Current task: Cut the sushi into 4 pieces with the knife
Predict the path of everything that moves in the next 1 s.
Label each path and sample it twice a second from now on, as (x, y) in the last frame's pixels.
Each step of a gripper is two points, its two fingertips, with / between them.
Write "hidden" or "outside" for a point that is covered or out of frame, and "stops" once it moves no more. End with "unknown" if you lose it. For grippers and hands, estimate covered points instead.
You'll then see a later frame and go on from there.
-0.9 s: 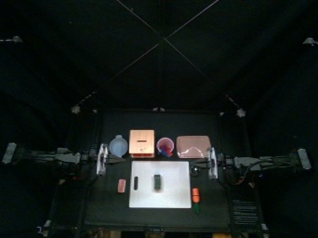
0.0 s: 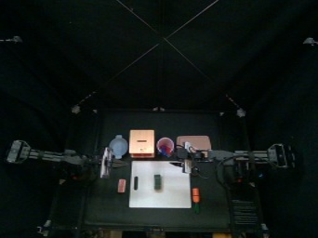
right gripper: (169, 163)/(169, 162) (160, 161)/(161, 154) (155, 159)/(158, 153)

